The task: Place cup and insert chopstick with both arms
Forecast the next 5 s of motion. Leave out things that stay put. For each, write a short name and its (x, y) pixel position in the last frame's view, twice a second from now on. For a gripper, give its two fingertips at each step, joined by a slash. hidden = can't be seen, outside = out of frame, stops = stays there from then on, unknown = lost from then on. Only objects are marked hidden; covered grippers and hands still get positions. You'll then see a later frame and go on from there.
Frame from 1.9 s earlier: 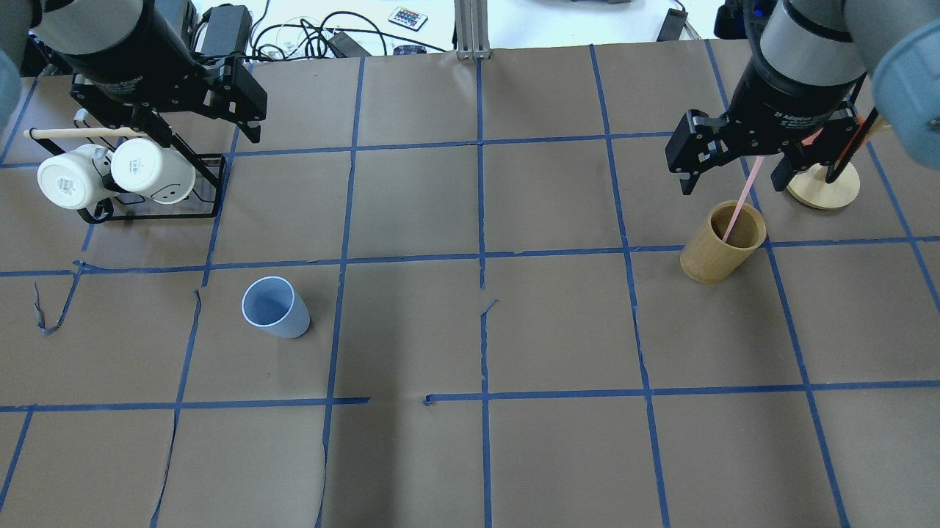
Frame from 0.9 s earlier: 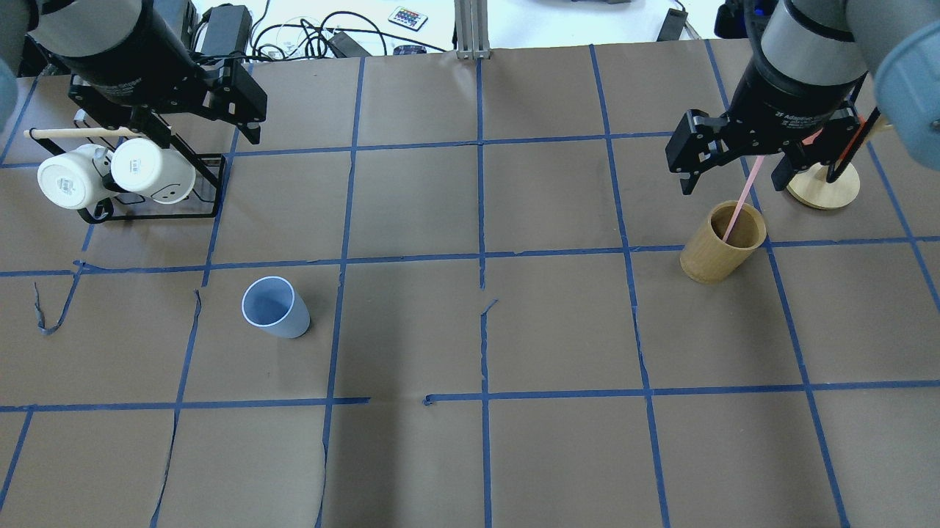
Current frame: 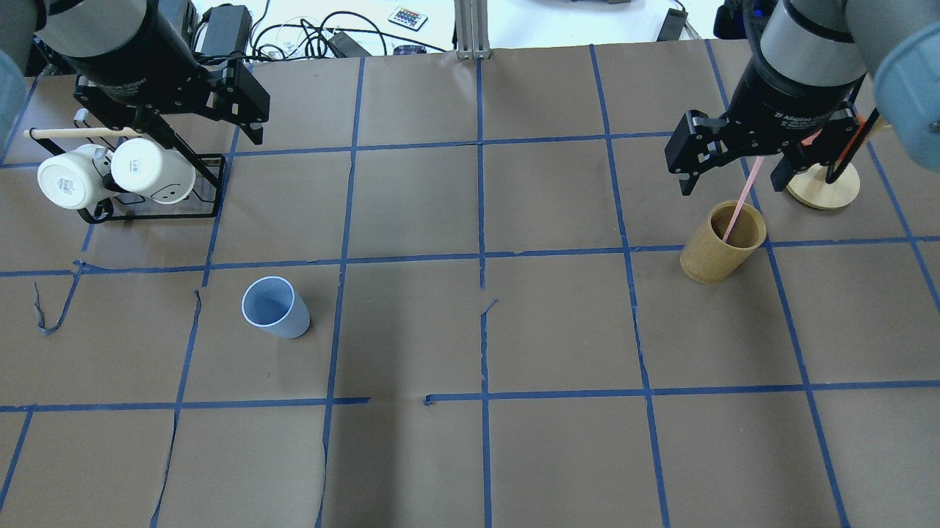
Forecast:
light blue cup: (276, 307) (276, 307) (276, 307) (276, 307) (276, 307) (276, 307) (299, 287) (325, 263) (369, 246) (457, 244) (472, 240)
pink chopstick: (740, 204) (740, 204) (740, 204) (740, 204) (740, 204) (740, 204) (741, 205) (741, 207) (743, 201) (748, 177) (736, 127)
robot's left gripper: (175, 142)/(256, 137) (175, 141)/(256, 136) (176, 141)/(257, 136) (162, 170)/(239, 165) (176, 248)/(241, 244) (199, 309)/(257, 301) (231, 318)/(277, 309) (264, 288)/(268, 288) (346, 252)/(349, 252) (440, 256)/(442, 255) (448, 246)/(451, 245)
robot's right gripper: (687, 187)/(771, 184) (687, 187)/(771, 184) (689, 182)/(772, 180) (698, 181)/(780, 180) (723, 161)/(796, 167) (733, 164)/(796, 173) (741, 163)/(778, 169) (752, 162)/(765, 164) (760, 154)/(765, 154) (773, 110)/(780, 111) (769, 60)/(776, 61)

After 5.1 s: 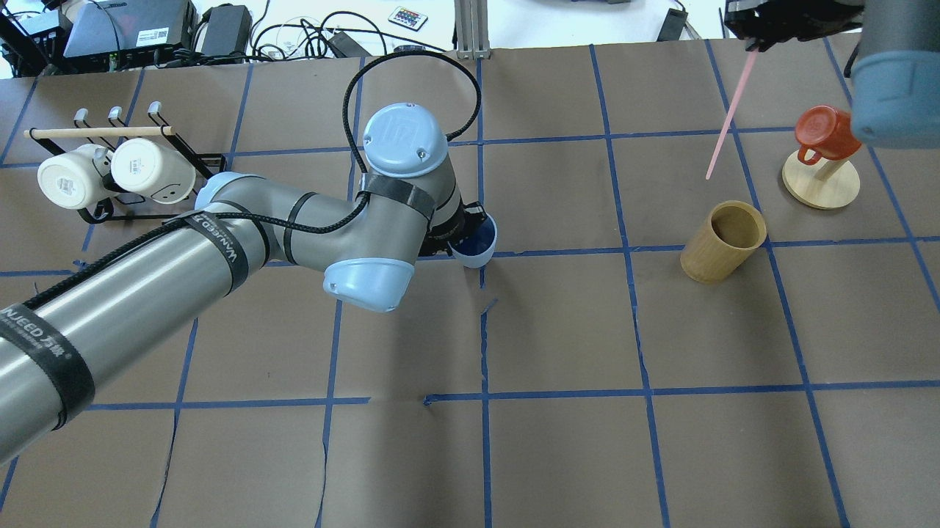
pink chopstick: (731, 111) (666, 92) (608, 100) hidden hidden hidden hidden (477, 202) stops
robot's left gripper: (450, 248)/(452, 247) (444, 233)/(460, 225) (319, 170)/(382, 151) (160, 136)/(240, 126) (123, 125)/(207, 114) (121, 136)/(206, 125) stops
robot's right gripper: (752, 41)/(760, 41) (687, 15)/(694, 15) (626, 26)/(633, 26) (535, 53)/(541, 53) (494, 86)/(500, 87) (485, 112)/(492, 113) (468, 113)/(505, 121) (482, 80)/(556, 89) (559, 79)/(635, 87) (620, 112)/(696, 122) (678, 144)/(758, 144)

